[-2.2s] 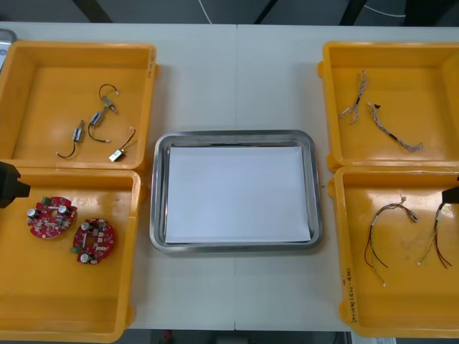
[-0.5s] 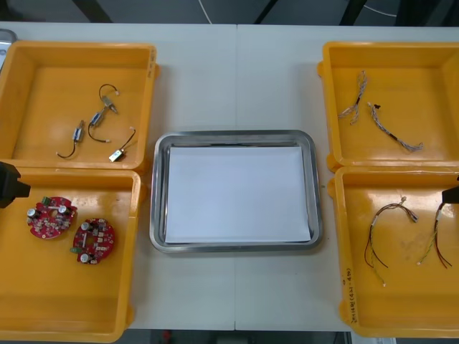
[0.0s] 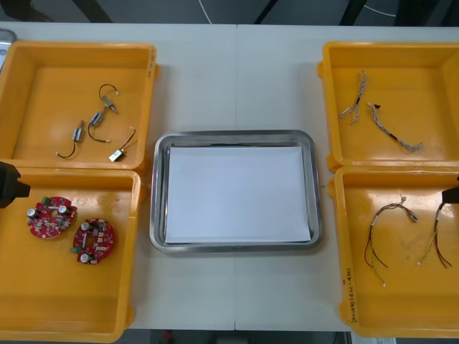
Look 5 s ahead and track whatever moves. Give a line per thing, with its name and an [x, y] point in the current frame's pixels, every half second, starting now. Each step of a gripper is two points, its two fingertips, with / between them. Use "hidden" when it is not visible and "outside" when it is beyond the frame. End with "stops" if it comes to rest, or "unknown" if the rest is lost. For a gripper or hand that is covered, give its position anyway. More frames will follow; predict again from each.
robot's left gripper: [26, 193]/outside [26, 193]/outside [26, 193]/outside [26, 193]/outside [27, 198]/outside [23, 201]/outside [16, 213]/outside [33, 200]/[9, 202] [41, 203]/[18, 205] [48, 207]/[25, 209] [46, 213]/[23, 215]
robot's right gripper: [443, 199]/outside [443, 199]/outside [443, 199]/outside [443, 199]/outside [443, 199]/outside [443, 199]/outside [454, 215]/outside [454, 218]/outside [449, 206]/outside [438, 209]/outside [432, 214]/[455, 222]

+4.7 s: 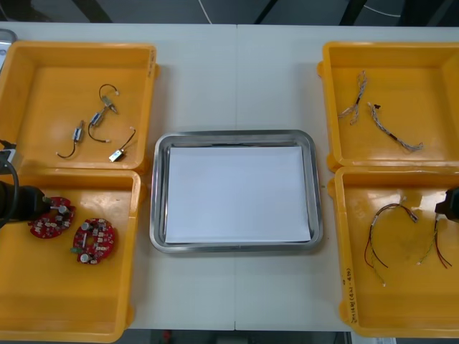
red round circuit board: [52, 217] [50, 218] [48, 218] [35, 216] [14, 211] [52, 197] [113, 194] [159, 203] [178, 210] [185, 215] [187, 217]
red, black and yellow wire harness: [440, 229] [440, 229] [440, 229] [441, 231] [442, 233] hidden [453, 231] [451, 194] [425, 177] [408, 173] [410, 172]
robot's left gripper: [48, 209]/[25, 211] [40, 214]/[29, 215] [37, 214]/[30, 215] [15, 213]/[7, 213] outside [24, 191]/[15, 189] [98, 185]/[90, 184] [146, 197]/[139, 195] [165, 203]/[158, 202] [174, 210]/[167, 209] [177, 211]/[169, 209]
robot's right gripper: [436, 210]/outside [425, 216]/[447, 224] [425, 217]/[447, 226] [425, 218]/[446, 226] [436, 225]/[436, 225] outside outside outside [414, 172]/[415, 172] [395, 169]/[395, 169] [403, 169]/[403, 168]

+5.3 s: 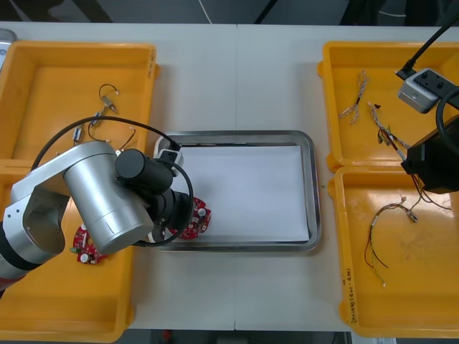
red, black and yellow wire harness: [414, 171] [408, 170] [402, 168] [353, 173] [297, 188] [281, 196] [275, 199] [270, 202] stops
robot's left gripper: [186, 213]/[164, 208] [185, 214]/[161, 209] [167, 193]/[142, 191] [130, 169]/[103, 170] [98, 144]/[72, 142] [80, 126]/[55, 125] [76, 115]/[53, 113] [85, 122]/[64, 122] [86, 135]/[65, 134] [87, 140]/[68, 139] [82, 142]/[75, 141]
robot's right gripper: [404, 167]/[404, 167] [405, 166]/[405, 166] [394, 165]/[395, 165] [350, 172]/[351, 172] [293, 186]/[294, 185] [279, 194]/[279, 194] [264, 201]/[264, 201] [263, 208]/[263, 207] [259, 220]/[264, 207] [263, 220]/[271, 198] [280, 204]/[291, 183]

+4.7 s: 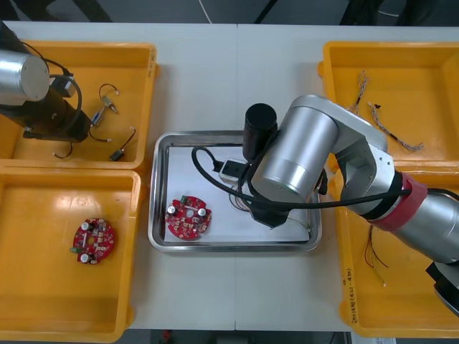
small solenoid with black lead: [70, 139] [69, 140] [64, 125] [74, 119] [96, 121] [136, 138] [170, 151] [170, 158] [174, 166] [181, 172] [184, 173]
robot's left gripper: [81, 139]/[75, 139] [81, 141]/[74, 140] [77, 127]/[70, 126] [79, 120]/[71, 118] [112, 114]/[104, 112] [155, 130]/[147, 129] [181, 149]/[174, 148] [182, 157]/[174, 156] [185, 165]/[178, 164] [194, 172]/[173, 169] [196, 170]/[174, 168]
robot's right gripper: [265, 214]/[274, 193] [279, 185]/[291, 164] [296, 142]/[313, 123] [351, 101]/[374, 86] [410, 87]/[437, 78] [444, 92]/outside [448, 103]/outside [441, 95]/outside [419, 103]/[440, 96] [406, 117]/[425, 110] [402, 125]/[422, 117]

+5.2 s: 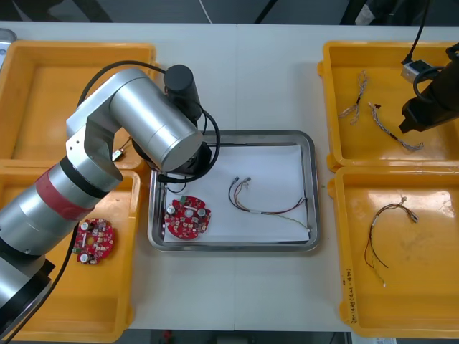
white twisted cable bundle: [393, 130] [393, 130] [393, 130] [393, 130] [394, 130] [395, 127] [404, 114] [419, 95] [418, 70] [358, 82] [317, 112]
small solenoid with black lead: hidden hidden [98, 125] [98, 125] [98, 125] [98, 125] [98, 125] [97, 124] [95, 123] [94, 122] [88, 116]
robot's left gripper: [199, 168]/[176, 165] [184, 147]/[160, 147] [149, 129]/[123, 129] [121, 128]/[97, 126] [108, 121]/[87, 114] [105, 117]/[86, 112] [103, 123]/[85, 116] [102, 126]/[85, 120] [99, 125]/[93, 123] [97, 125]/[91, 122] [88, 117]/[82, 113]
robot's right gripper: [401, 131]/[420, 124] [390, 143]/[408, 136] [387, 146]/[405, 139] [385, 146]/[403, 140] [393, 143]/[395, 142] [394, 137]/[395, 137] [405, 122]/[405, 121] [421, 100]/[421, 100] [424, 79]/[424, 79] [365, 92]/[366, 92] [322, 116]/[323, 115]

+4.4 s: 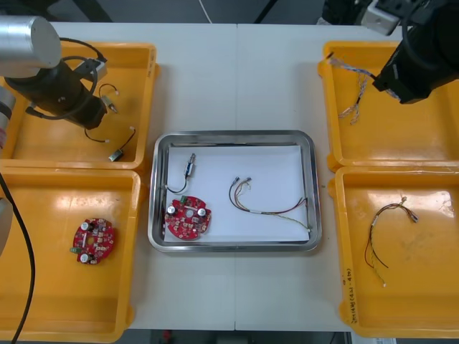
white twisted cable bundle: [366, 76] [325, 106] [284, 135] [258, 161] [262, 165] [265, 166] [268, 165] stops
small solenoid with black lead: [95, 123] [89, 117] [84, 111] [83, 107] [96, 107] [97, 107] [97, 106] [99, 106] [100, 105] [100, 105] [112, 105]
robot's left gripper: [98, 126]/[92, 123] [90, 119]/[84, 116] [82, 110]/[75, 106] [83, 108]/[75, 105] [96, 108]/[88, 107] [96, 108]/[88, 107] [97, 108]/[89, 106] [98, 107]/[90, 106] [99, 107]/[91, 106] [100, 106]/[91, 105] [110, 105]/[102, 103]
robot's right gripper: [378, 86]/[378, 86] [331, 111]/[331, 110] [287, 142]/[287, 142] [265, 165]/[265, 164] [269, 169]/[269, 169] [270, 179]/[271, 165] [276, 185]/[278, 164] [273, 179]/[275, 158] [281, 174]/[284, 152] [279, 128]/[290, 104] [326, 122]/[344, 103]

